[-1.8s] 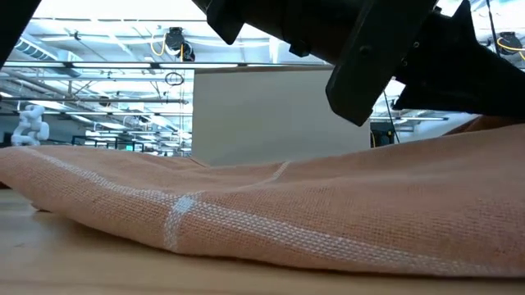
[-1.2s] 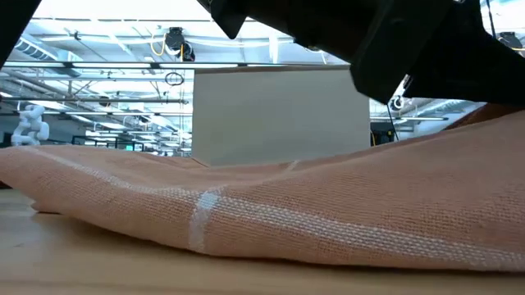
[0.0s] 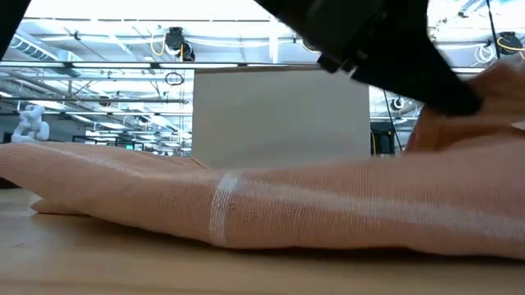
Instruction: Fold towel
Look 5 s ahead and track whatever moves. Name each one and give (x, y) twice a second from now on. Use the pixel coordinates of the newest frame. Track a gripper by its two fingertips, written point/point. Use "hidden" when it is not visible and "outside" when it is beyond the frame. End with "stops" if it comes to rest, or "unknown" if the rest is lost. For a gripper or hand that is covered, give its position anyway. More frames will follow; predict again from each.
salmon towel with white stripes: (305, 190) (298, 197) (303, 195) (314, 184) (319, 177) (322, 175) (324, 173) (319, 186) (310, 206) (295, 213) (275, 201)
left gripper: (476, 111)/(480, 103) (418, 149)/(425, 139) (440, 127)/(446, 118) (482, 90)/(487, 82) (486, 82)/(491, 73) (480, 81)/(485, 72) (475, 80)/(479, 71) (415, 125)/(420, 119) (328, 174)/(337, 171) (230, 187)/(241, 185) (243, 165)/(257, 164)

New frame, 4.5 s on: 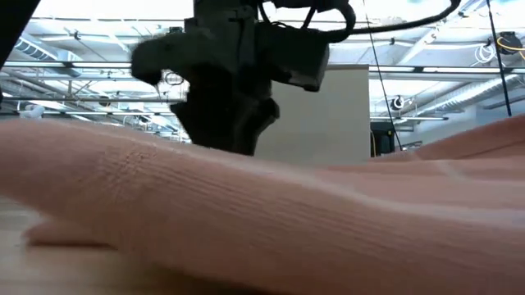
salmon towel with white stripes: (295, 213) (275, 201) (265, 195) (263, 190) (262, 190) (262, 192) (262, 191) (269, 167) (279, 130) (345, 100) (388, 83)
left gripper: (230, 187)/(241, 185) (243, 165)/(257, 164) (241, 165)/(255, 164) (240, 177)/(253, 176) (250, 179)/(263, 177) (243, 178)/(256, 176) (229, 183)/(243, 181) outside outside outside outside

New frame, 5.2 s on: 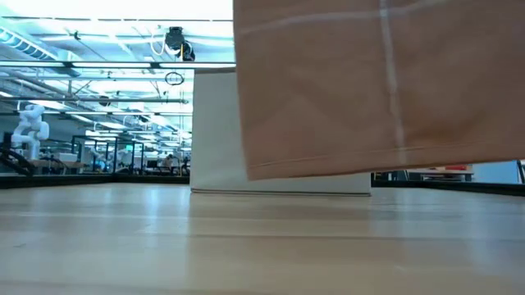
salmon towel with white stripes: (390, 78) (312, 74) (313, 120) (314, 167) (316, 213) (316, 213) (316, 213) (312, 215) (305, 217) (298, 220) (266, 228)
left gripper: outside outside outside outside (262, 61)/(267, 58) (251, 56)/(260, 49) (194, 144)/(209, 140) (150, 205)/(167, 203) (134, 205)/(150, 203) (117, 205)/(134, 203) (69, 192)/(89, 194)

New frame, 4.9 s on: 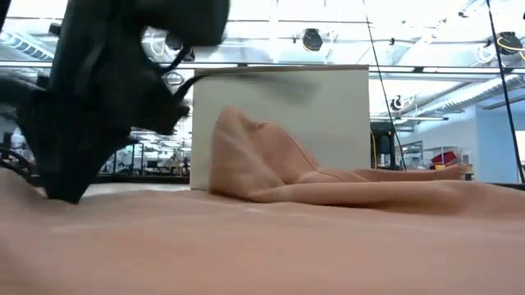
salmon towel with white stripes: (267, 228) (262, 228) (262, 228) (252, 218) (242, 207) (243, 205) (251, 208) (259, 212) (271, 215) (283, 219) (283, 221)
left gripper: (52, 199)/(75, 202) (136, 161)/(143, 161) (166, 207)/(177, 202) (161, 203)/(173, 200) (156, 198)/(170, 197) (150, 197)/(164, 196) (144, 197)/(157, 195) (137, 197)/(150, 195) (140, 196)/(152, 194) (148, 195)/(158, 193) (149, 195)/(160, 193)
right gripper: outside (511, 111)/(523, 121) (446, 111)/(462, 124) outside outside outside outside (394, 208)/(427, 206) outside outside outside

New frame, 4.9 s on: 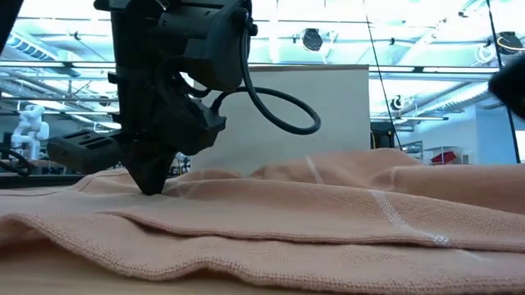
left gripper: (148, 195)/(159, 193) (152, 195)/(162, 193) (156, 195)/(167, 193) (163, 194)/(176, 193) (163, 194)/(176, 193) (163, 194)/(176, 193) (163, 194)/(176, 193) (165, 156)/(176, 153) (36, 125)/(68, 128) outside outside

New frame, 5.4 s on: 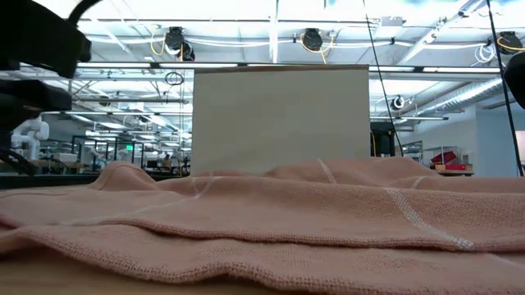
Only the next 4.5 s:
salmon towel with white stripes: (287, 225) (287, 225) (287, 225) (275, 225) (265, 223) (262, 192) (262, 174) (262, 167) (262, 147) (262, 153)

